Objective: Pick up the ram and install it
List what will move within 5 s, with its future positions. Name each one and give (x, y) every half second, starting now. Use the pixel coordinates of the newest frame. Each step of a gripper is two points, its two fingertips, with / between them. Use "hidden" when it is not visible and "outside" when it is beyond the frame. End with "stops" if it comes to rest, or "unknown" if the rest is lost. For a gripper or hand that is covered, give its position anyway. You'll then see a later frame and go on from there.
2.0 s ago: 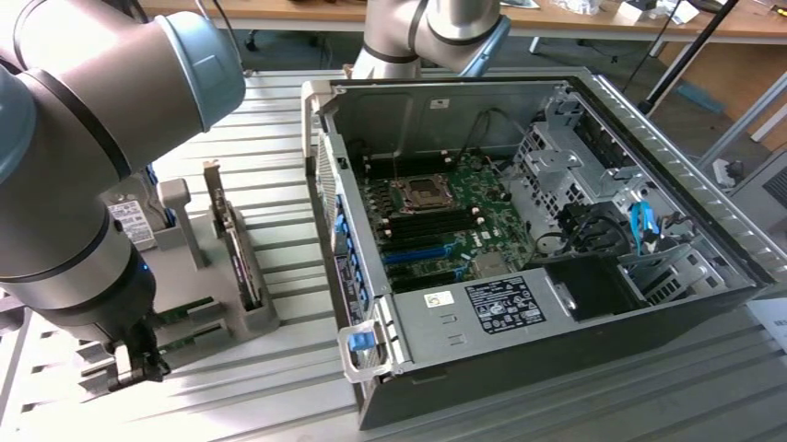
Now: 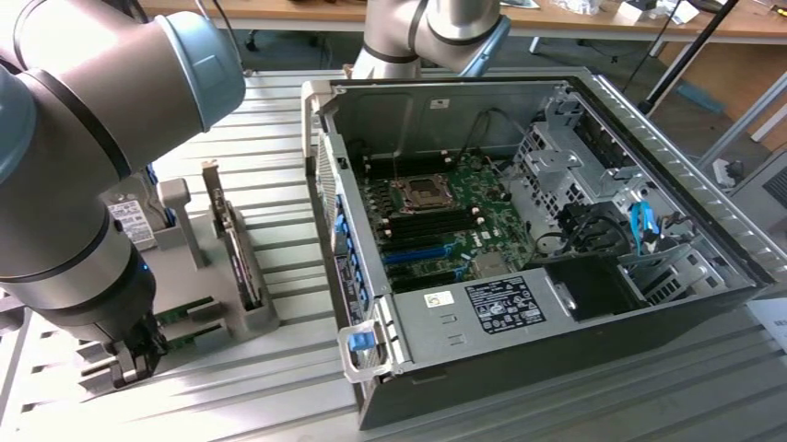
green RAM stick: (156, 356) (155, 354) (154, 352) (152, 351) (151, 349) (147, 343) (142, 338) (136, 331) (129, 325) (122, 318) (115, 310)
gripper: (159, 348)/(159, 351) (159, 348)/(159, 351) (159, 348)/(159, 350) (157, 346)/(157, 348) (156, 344)/(156, 346) (153, 341)/(153, 343) (149, 335)/(149, 338) (142, 327)/(142, 330) (136, 319)/(136, 322) (130, 312)/(130, 314) (123, 303)/(123, 306)

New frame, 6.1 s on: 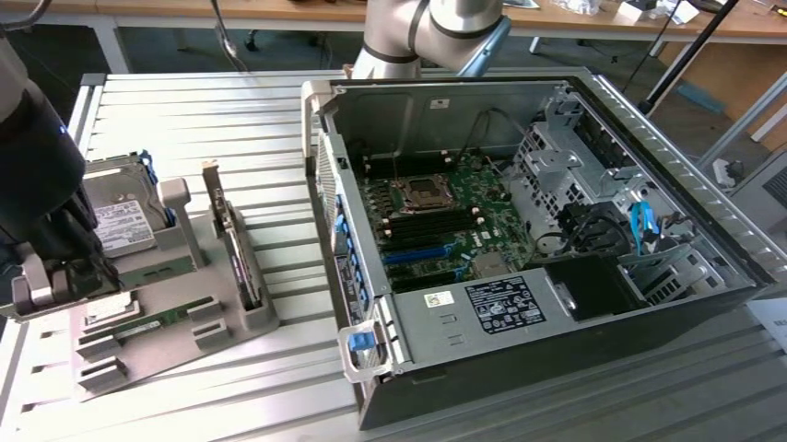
green RAM stick: (97, 291) (88, 278) (80, 264) (78, 257) (92, 250) (132, 244) (173, 237) (213, 231) (246, 226) (271, 223) (294, 221)
gripper: (108, 284)/(109, 288) (99, 273)/(99, 277) (84, 254)/(84, 257) (77, 245)/(77, 249) (76, 243)/(76, 246) (142, 235)/(143, 238) (190, 229)/(190, 232) (224, 224)/(225, 227) (256, 220)/(257, 223) (282, 217)/(283, 220) (305, 214)/(306, 217)

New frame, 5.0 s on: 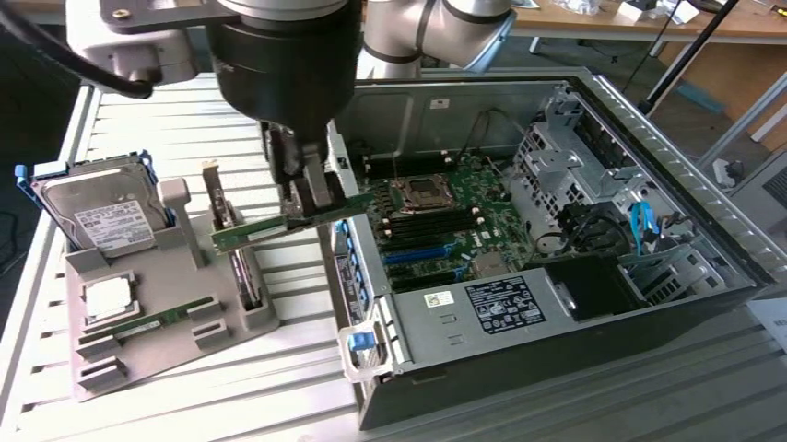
green RAM stick: (294, 221) (327, 218) (356, 215) (379, 212) (403, 209) (429, 206) (456, 203) (483, 200) (511, 197) (539, 194) (563, 190)
gripper: (305, 214)/(306, 217) (333, 211)/(335, 214) (358, 208)/(360, 210) (386, 204)/(387, 207) (411, 201)/(412, 204) (432, 199)/(434, 201) (458, 195)/(460, 198) (491, 191)/(493, 194) (523, 187)/(525, 190) (548, 184)/(550, 186) (570, 182)/(572, 184)

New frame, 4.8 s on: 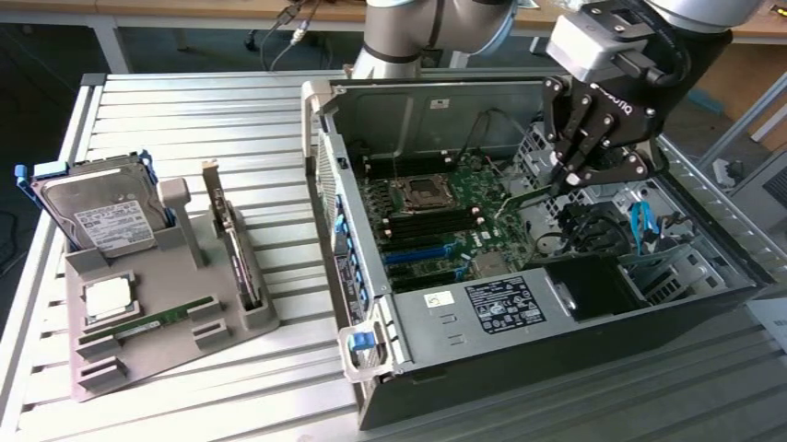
green RAM stick: (556, 192) (574, 189) (583, 188) (584, 188) (583, 187) (576, 180) (564, 167) (551, 152) (543, 143) (539, 139) (539, 139)
gripper: (561, 183)/(563, 185) (582, 180)/(584, 182) (590, 179)/(592, 181) (591, 179)/(593, 181) (591, 179)/(593, 181) (587, 175)/(588, 177) (574, 160)/(575, 162) (561, 144)/(562, 146) (550, 130)/(551, 132) stops

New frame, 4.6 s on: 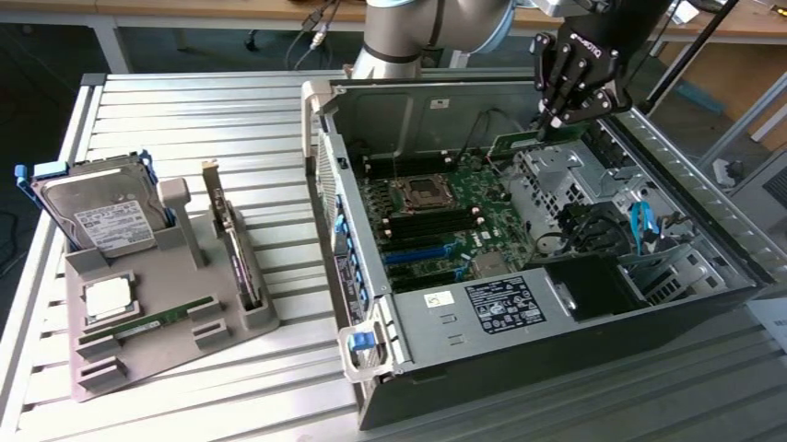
green RAM stick: (539, 139) (539, 139) (529, 142) (513, 149) (507, 154) (500, 160) (496, 165) (492, 169) (486, 174) (481, 176) (471, 177)
gripper: (549, 129)/(550, 130) (549, 129)/(550, 130) (539, 131)/(540, 133) (521, 139)/(522, 141) (514, 145)/(515, 146) (508, 151)/(509, 153) (503, 158)/(504, 160) (498, 163)/(499, 165) (492, 167)/(493, 169) (486, 170)/(487, 171) (477, 171)/(478, 173)

